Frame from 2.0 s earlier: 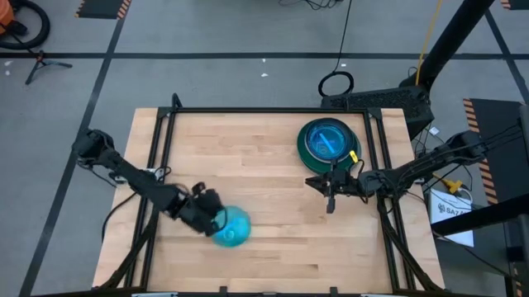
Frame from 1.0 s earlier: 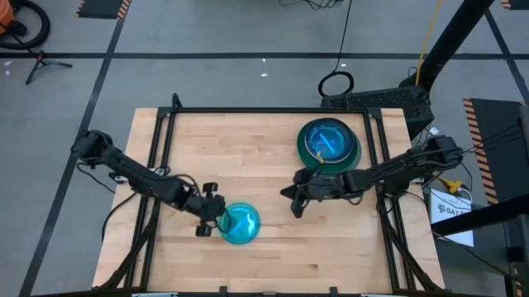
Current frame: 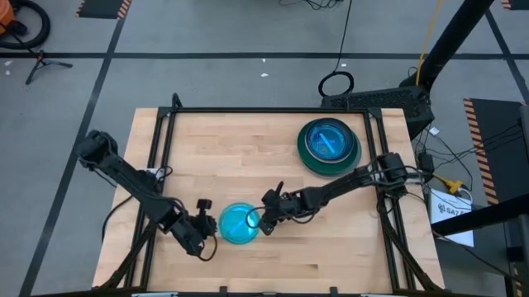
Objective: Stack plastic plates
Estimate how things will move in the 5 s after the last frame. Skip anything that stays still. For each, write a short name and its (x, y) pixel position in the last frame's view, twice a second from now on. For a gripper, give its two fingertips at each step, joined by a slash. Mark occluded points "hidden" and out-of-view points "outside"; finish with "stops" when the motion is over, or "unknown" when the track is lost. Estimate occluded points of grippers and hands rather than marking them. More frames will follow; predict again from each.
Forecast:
translucent blue plastic plate: (239, 223) (239, 223) (237, 224) (239, 225) (241, 227) (245, 223) (265, 203) (295, 172) (326, 141) stops
robot's left gripper: (217, 230)/(216, 232) (215, 235)/(215, 236) (215, 236)/(215, 238) (216, 235)/(215, 237) (216, 235)/(216, 236) (215, 235)/(215, 237) (218, 238)/(218, 240) (227, 235)/(227, 237) (235, 228)/(235, 230) (238, 224)/(237, 226) (241, 210)/(241, 211)
robot's right gripper: (260, 220)/(265, 215) (255, 218)/(260, 212) (251, 219)/(255, 214) (252, 214)/(254, 212) (253, 212)/(253, 211) (253, 209)/(253, 209) (273, 182)/(273, 182) (307, 149)/(307, 149) (334, 125)/(334, 125) (340, 122)/(346, 119) (313, 148)/(314, 142)

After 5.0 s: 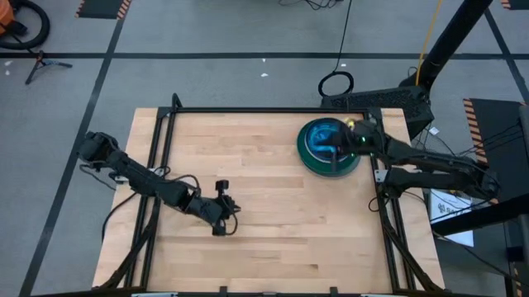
robot's left gripper: (241, 210)/(241, 211) (235, 178)/(235, 180) (219, 168)/(220, 169) (205, 162)/(205, 163) stops
robot's right gripper: (313, 148)/(314, 142) (321, 165)/(321, 159) (329, 169)/(329, 164) (335, 165)/(335, 159) (339, 159)/(340, 154) (334, 155)/(335, 150) stops

